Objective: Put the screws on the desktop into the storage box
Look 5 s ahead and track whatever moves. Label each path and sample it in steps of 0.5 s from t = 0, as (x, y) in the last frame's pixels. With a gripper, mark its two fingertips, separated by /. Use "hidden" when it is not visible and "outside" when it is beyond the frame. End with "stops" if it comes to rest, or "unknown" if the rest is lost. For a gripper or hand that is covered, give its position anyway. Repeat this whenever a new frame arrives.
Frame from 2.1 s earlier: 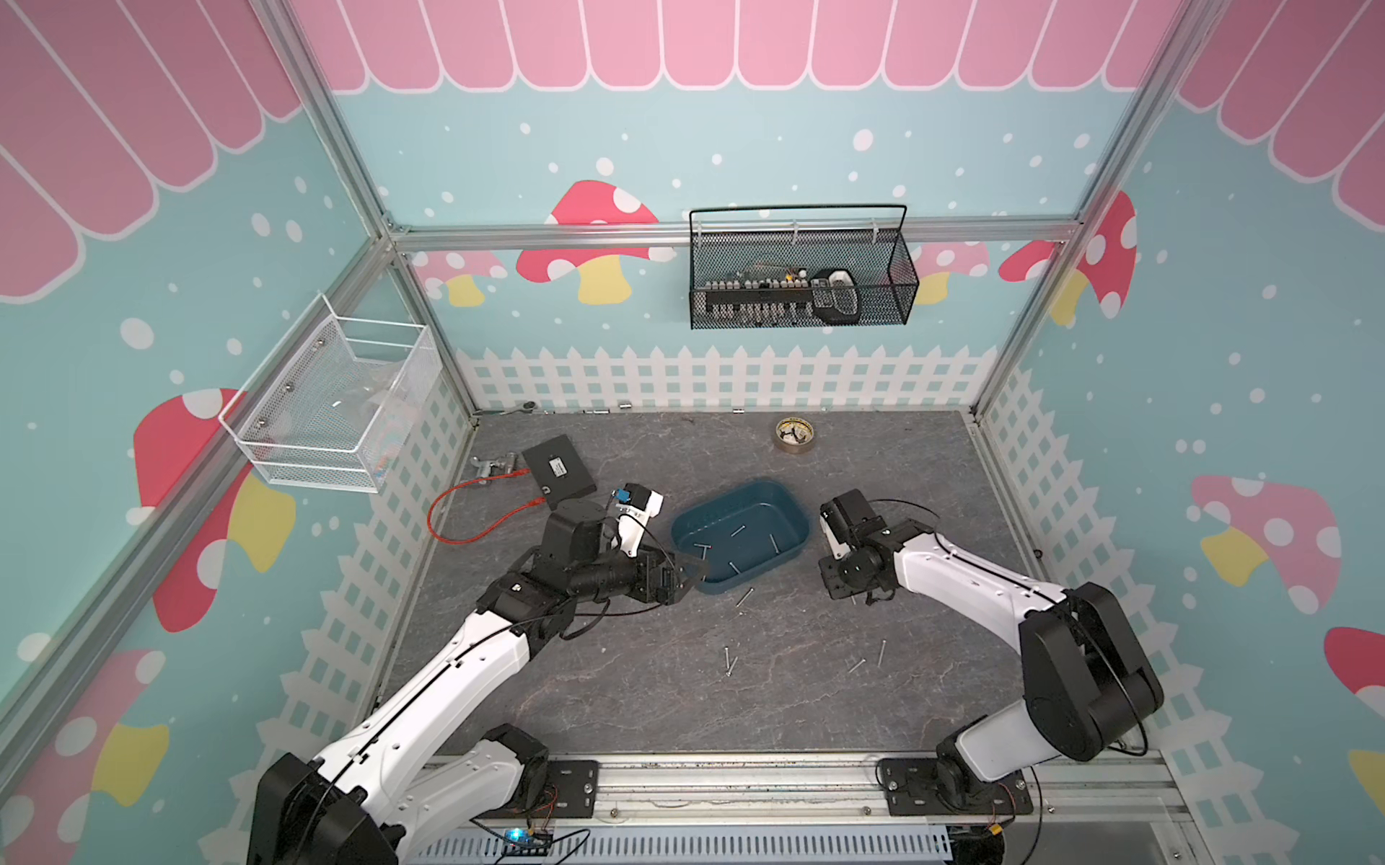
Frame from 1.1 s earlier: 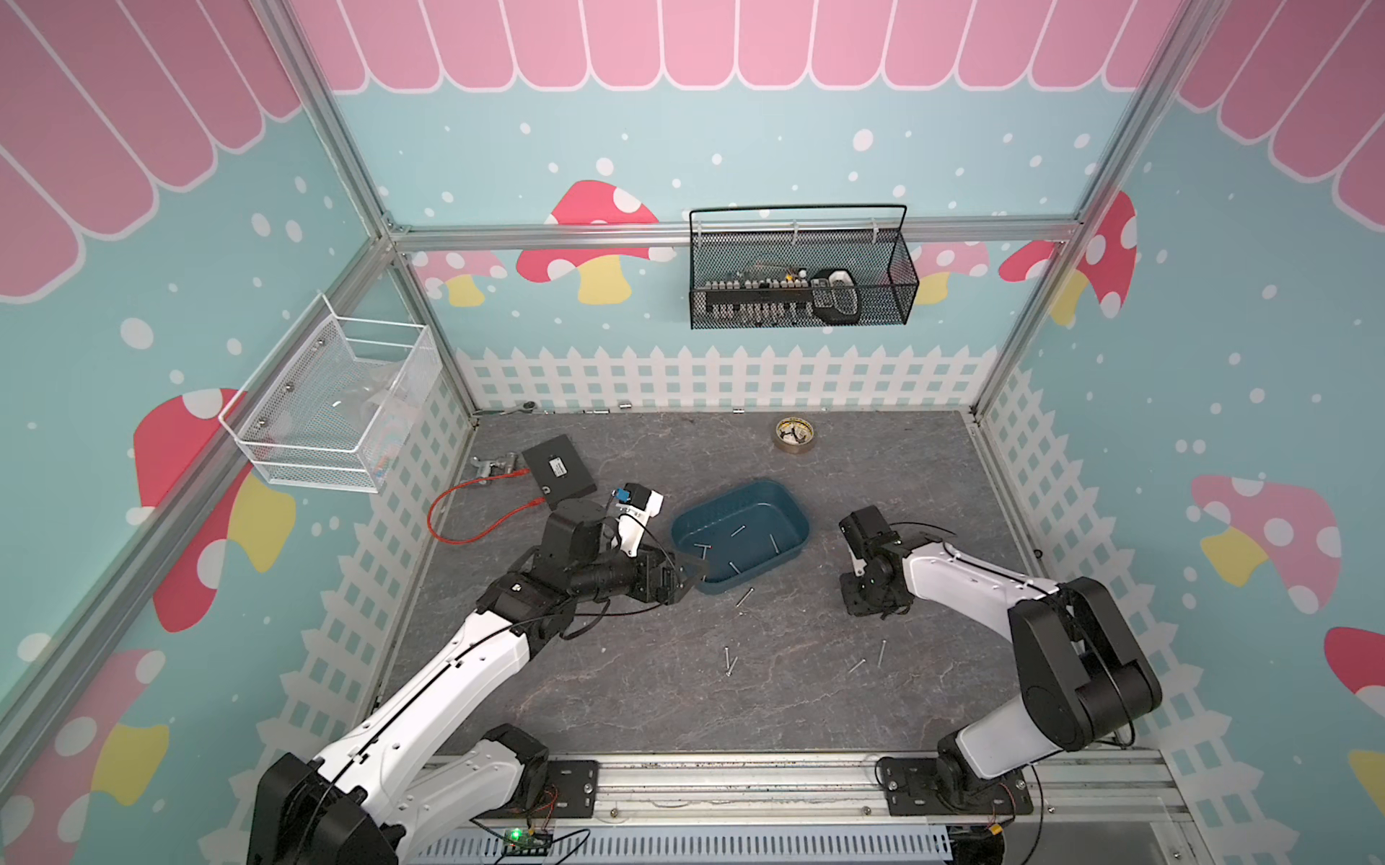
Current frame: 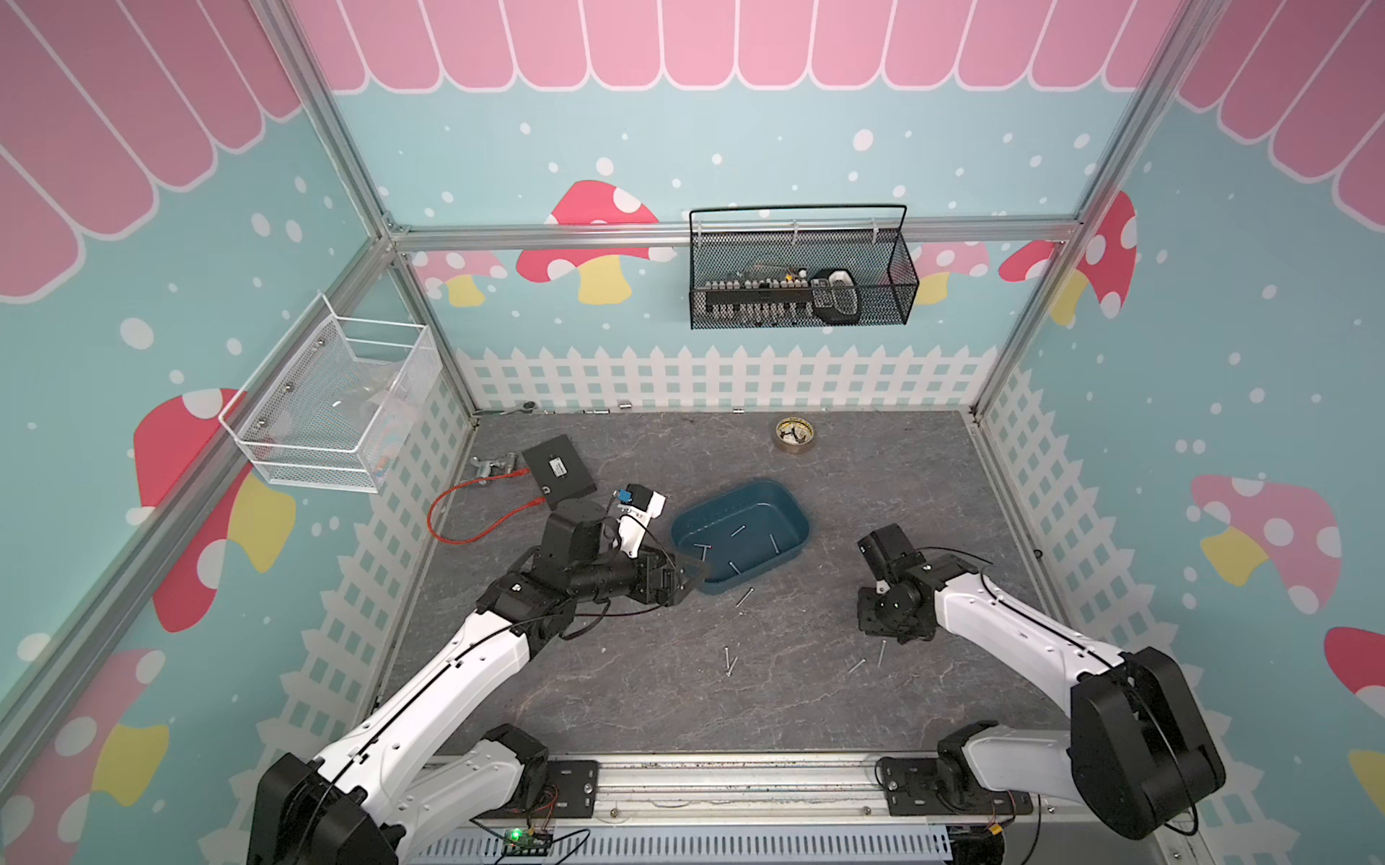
robot's left gripper: (670, 558)/(709, 570) (671, 559)/(708, 570) (672, 560)/(708, 571) (672, 561)/(708, 571) (668, 558)/(704, 567) (667, 557)/(704, 565) (667, 557)/(704, 565) (664, 557)/(702, 564) (663, 556)/(703, 563) (709, 589)/(753, 612) (775, 616)/(818, 648)
robot's right gripper: (869, 622)/(888, 624) (878, 643)/(895, 647) (874, 646)/(889, 651) (875, 648)/(886, 651) (873, 643)/(876, 644) (839, 591)/(842, 591) (788, 526)/(791, 526) (760, 506)/(772, 503) (754, 509)/(794, 497) (792, 534)/(845, 521) (844, 581)/(903, 578)

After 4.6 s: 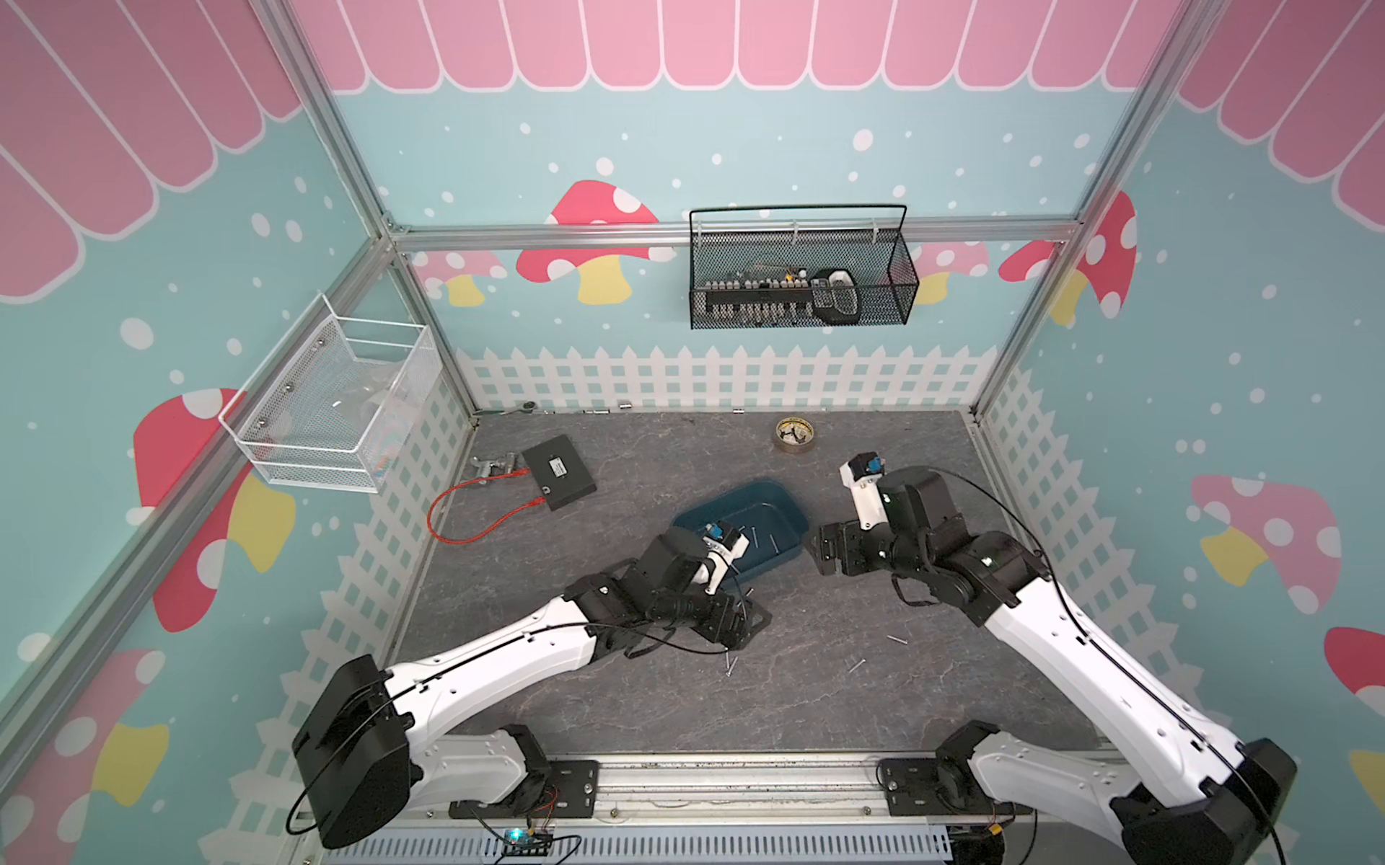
robot's left gripper: (724, 593)/(769, 620) (784, 622)/(827, 654) (815, 634)/(853, 662) (845, 646)/(874, 670) (845, 653)/(866, 673) (850, 658)/(865, 674) (862, 664)/(864, 667) (857, 665)/(859, 667) (831, 664)/(833, 666) (807, 633)/(809, 634) (765, 566)/(767, 567)
robot's right gripper: (805, 538)/(859, 527) (852, 580)/(912, 579) (860, 606)/(917, 601) (880, 628)/(939, 623) stops

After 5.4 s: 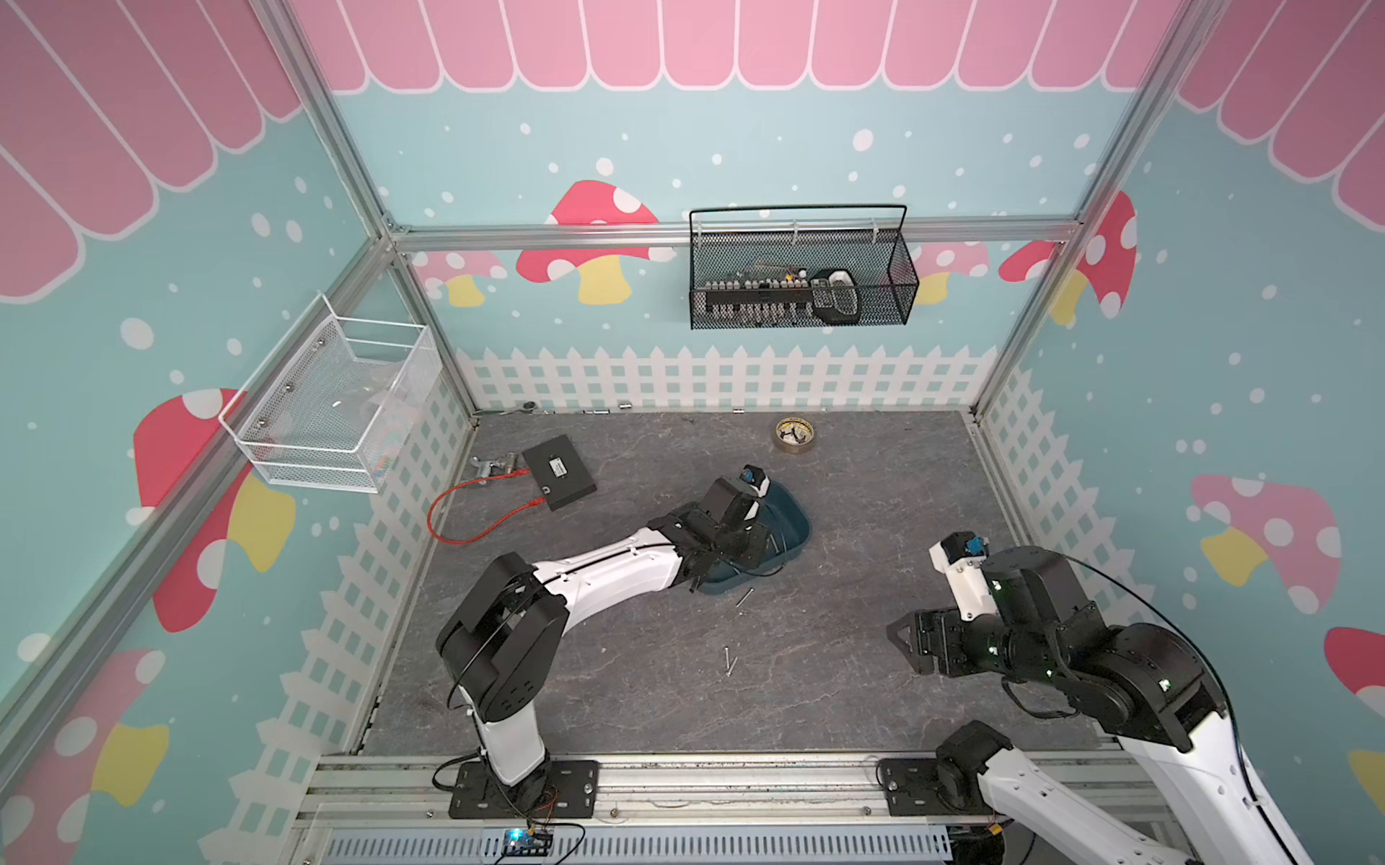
robot's left gripper: (758, 534)/(760, 535) (738, 531)/(776, 545) (715, 536)/(764, 551) (692, 554)/(742, 562) (654, 546)/(704, 549) (645, 554)/(694, 558) (647, 563)/(695, 569) stops
robot's right gripper: (890, 630)/(942, 623) (876, 628)/(925, 620) (834, 609)/(878, 599) (803, 620)/(840, 604) (752, 658)/(785, 640) (723, 658)/(747, 644) (721, 660)/(740, 647) (719, 665)/(735, 654) (715, 661)/(726, 652) (711, 661)/(719, 653) (710, 662)/(713, 659)

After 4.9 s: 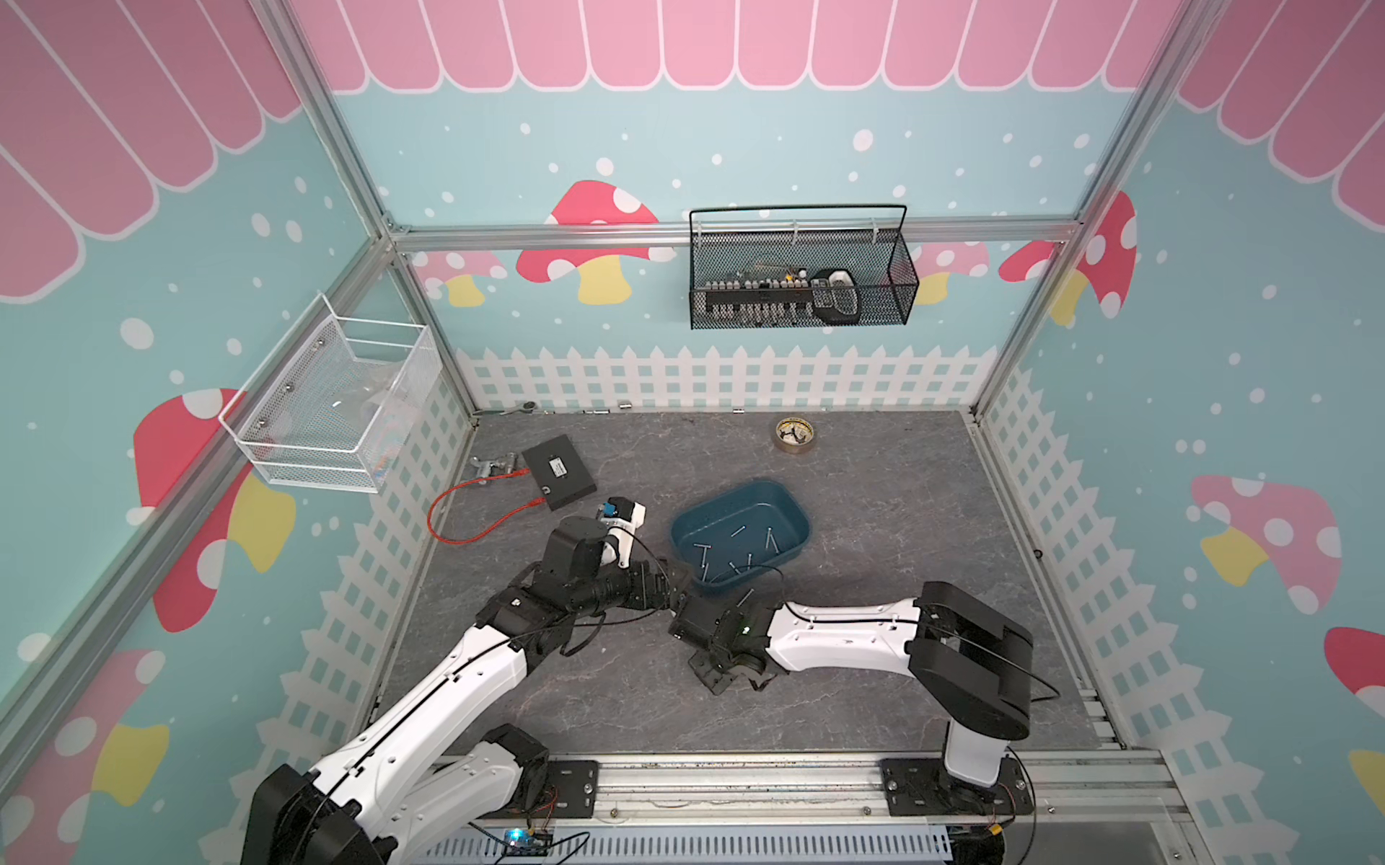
robot's left gripper: (646, 567)/(691, 571) (638, 564)/(685, 566) (637, 564)/(683, 566) (637, 564)/(683, 565) (638, 566)/(684, 568) (640, 567)/(685, 570) (642, 568)/(687, 572) (670, 589)/(714, 601) (702, 613)/(740, 629) (726, 643)/(746, 656) (727, 657)/(742, 668)
robot's right gripper: (711, 662)/(715, 658) (705, 664)/(707, 662) (705, 660)/(707, 658) (726, 624)/(728, 623) (754, 562)/(756, 561) (741, 522)/(743, 520) (738, 522)/(761, 505) (761, 549)/(804, 514) (811, 621)/(852, 587) (823, 652)/(861, 618) (824, 658)/(864, 625)

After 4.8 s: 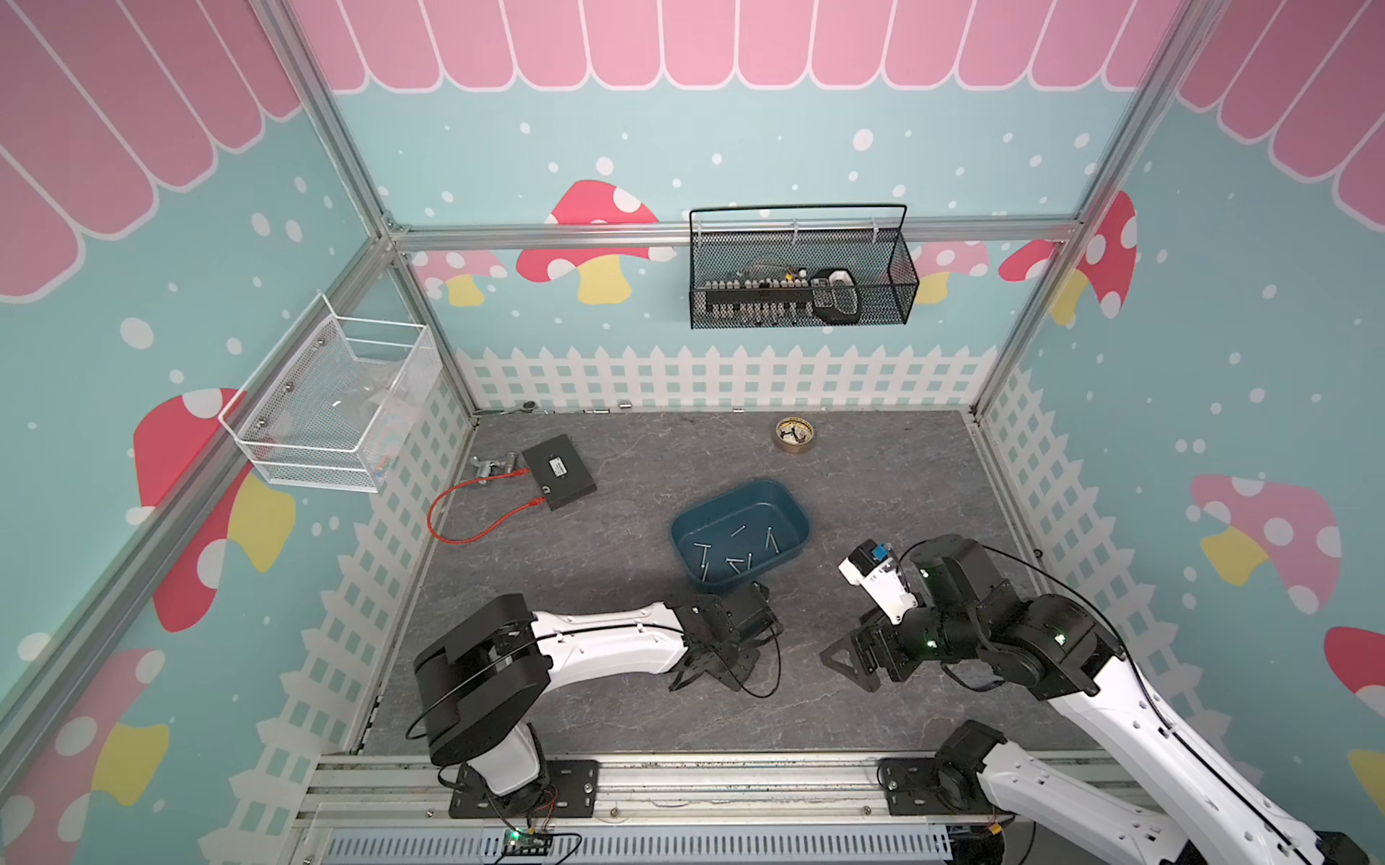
robot's left gripper: (727, 655)/(743, 666) (727, 659)/(741, 670) (736, 665)/(740, 668) (735, 664)/(737, 665) (742, 609)/(745, 611) (741, 560)/(743, 561) (731, 541)/(751, 546) (717, 520)/(766, 530) (697, 547)/(745, 559) (703, 564)/(747, 579) (703, 567)/(746, 582)
robot's right gripper: (824, 657)/(863, 624) (826, 659)/(866, 625) (827, 660)/(867, 625) (830, 660)/(870, 626) (832, 660)/(872, 625) (828, 659)/(868, 624) (838, 641)/(888, 614) (847, 633)/(904, 613) (865, 633)/(925, 627) (867, 638)/(916, 650) (874, 632)/(917, 648)

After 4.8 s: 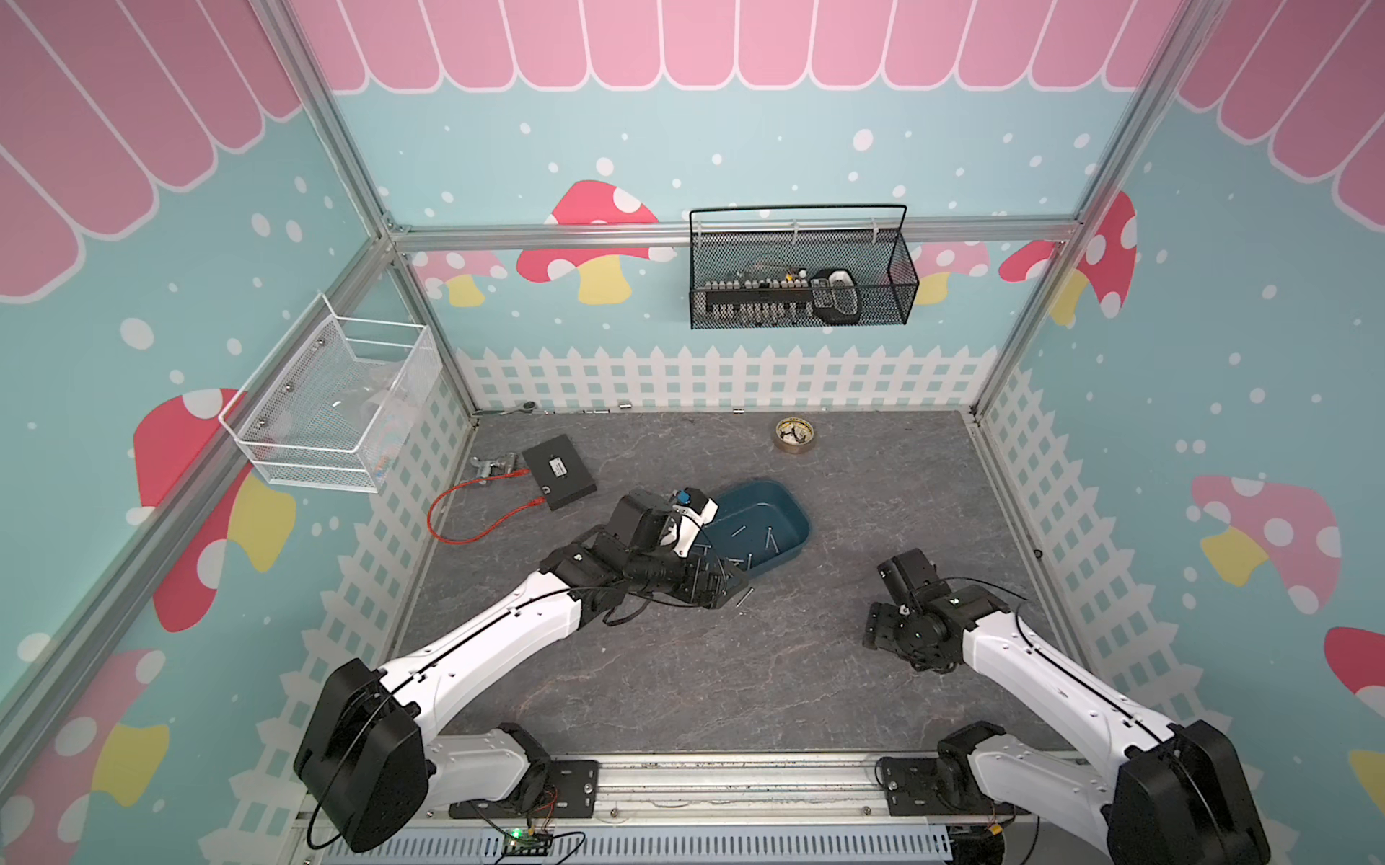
robot's left gripper: (703, 567)/(746, 582) (699, 566)/(742, 580) (697, 563)/(739, 577) (698, 565)/(740, 578) (698, 563)/(740, 577) (697, 563)/(738, 576) (697, 563)/(738, 576) (697, 564)/(738, 577) (697, 564)/(738, 577) (693, 561)/(734, 572) (683, 557)/(725, 565)
robot's right gripper: (871, 635)/(918, 651) (879, 630)/(919, 647) (880, 633)/(916, 647) (881, 636)/(914, 649) (882, 638)/(913, 650) (881, 635)/(911, 647) (882, 634)/(909, 644) (885, 634)/(905, 642) (886, 632)/(905, 638) (858, 575)/(877, 580) (796, 519)/(814, 520)

